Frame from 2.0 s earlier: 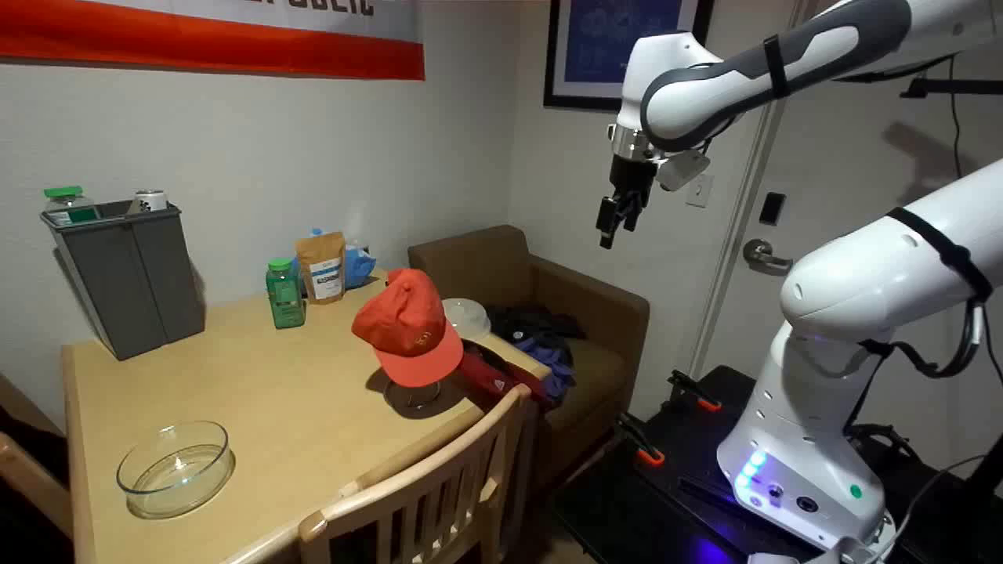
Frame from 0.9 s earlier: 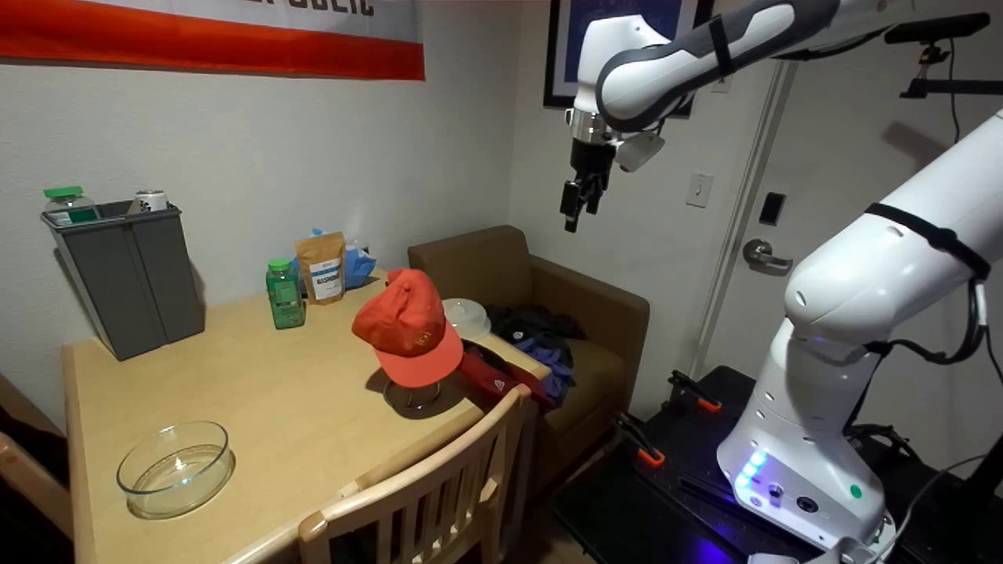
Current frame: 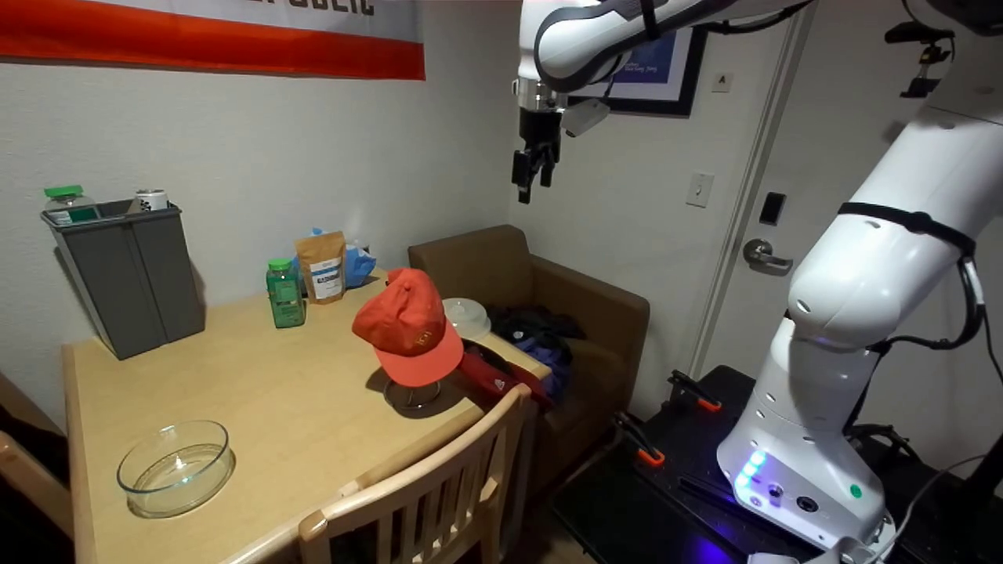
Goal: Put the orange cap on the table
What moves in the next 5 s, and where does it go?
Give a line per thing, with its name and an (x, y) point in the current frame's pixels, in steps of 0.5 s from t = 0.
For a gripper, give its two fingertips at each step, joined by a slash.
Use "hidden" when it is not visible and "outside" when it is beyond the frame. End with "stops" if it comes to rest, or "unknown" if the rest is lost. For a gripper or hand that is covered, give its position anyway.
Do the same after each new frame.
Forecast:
gripper: (543, 186)/(524, 202) (500, 190)/(483, 206) (461, 199)/(448, 216) (457, 201)/(444, 218) (419, 230)/(411, 248) (403, 254)/(398, 270) (398, 269)/(396, 284) (394, 276)/(395, 289) stops

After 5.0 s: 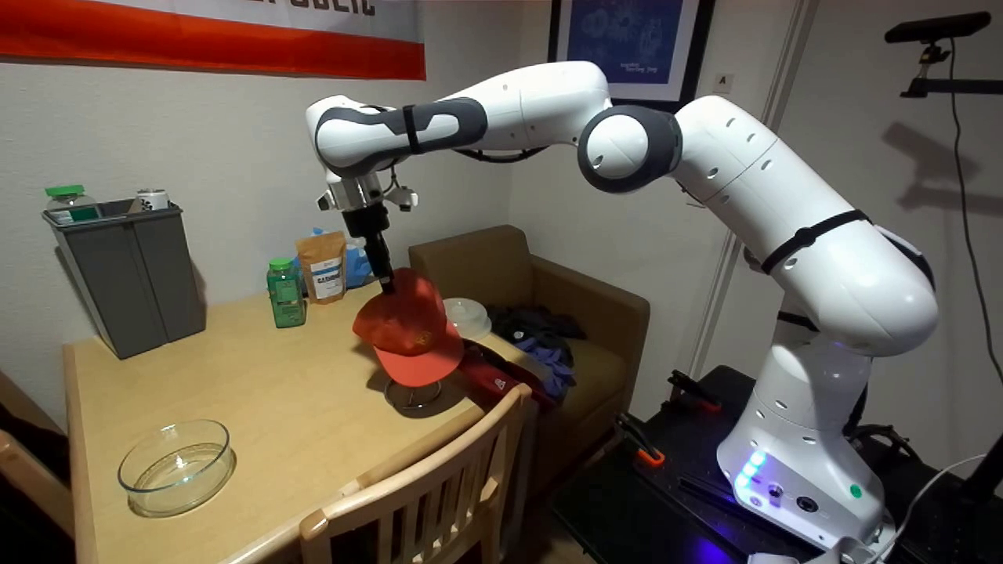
orange cap: (407, 327) (405, 327) (403, 326) (401, 324) (392, 296) (392, 258) (403, 229) (436, 236) (465, 273) (490, 301) (483, 319)
gripper: (389, 281)/(390, 293) (392, 290)/(393, 298) (389, 288)/(389, 288) (386, 280)/(386, 280) (383, 245)/(383, 245) (384, 206)/(384, 207) (393, 173)/(392, 174) (422, 175)/(422, 176) (454, 211)/(454, 211) (487, 244)/(487, 244) (482, 262)/(482, 263)

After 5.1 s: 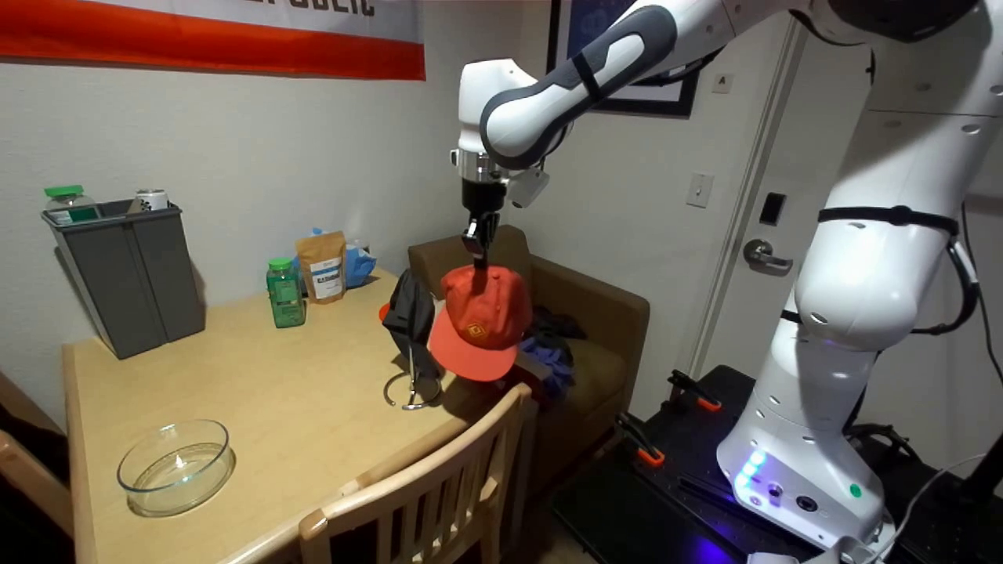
orange cap: (480, 323) (478, 326) (472, 345) (468, 354) (467, 358) (470, 359) (476, 359) (477, 360) (479, 361) (481, 370) (480, 374)
gripper: (480, 266)/(479, 267) (477, 272)/(477, 272) (469, 290)/(469, 291) (466, 303)/(466, 303) (465, 303)/(464, 304) (467, 306)/(467, 306) (470, 307)/(469, 307) (470, 306)/(469, 306) (475, 308)/(474, 308) (474, 322)/(474, 322) (473, 337)/(473, 337)

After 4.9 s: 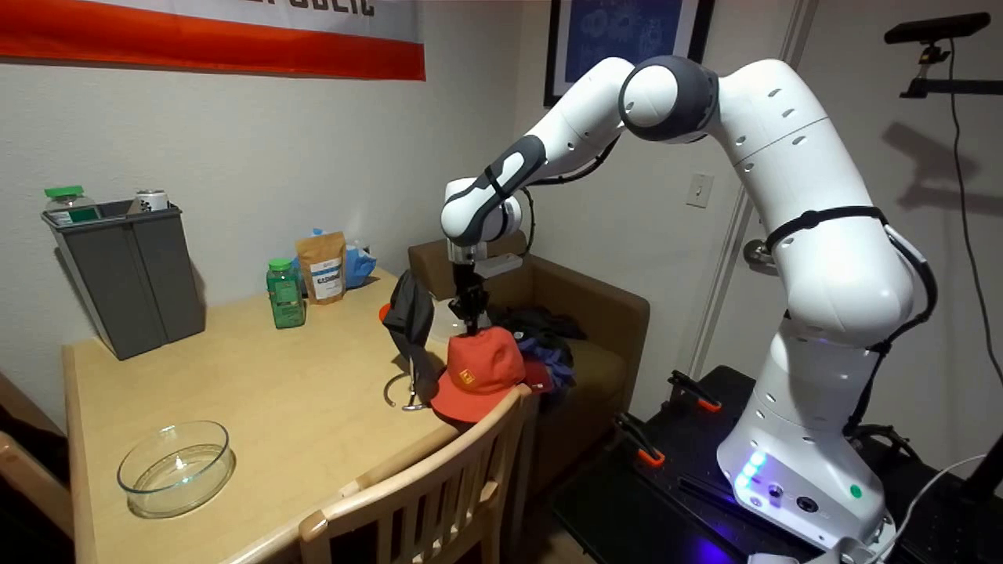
gripper: (473, 333)/(473, 333) (473, 343)/(472, 343) (474, 344)/(474, 344) (485, 339)/(475, 344) (491, 316)/(468, 325) (498, 286)/(472, 296) (511, 268)/(484, 281) (510, 256)/(485, 273) (494, 243)/(473, 266) stops

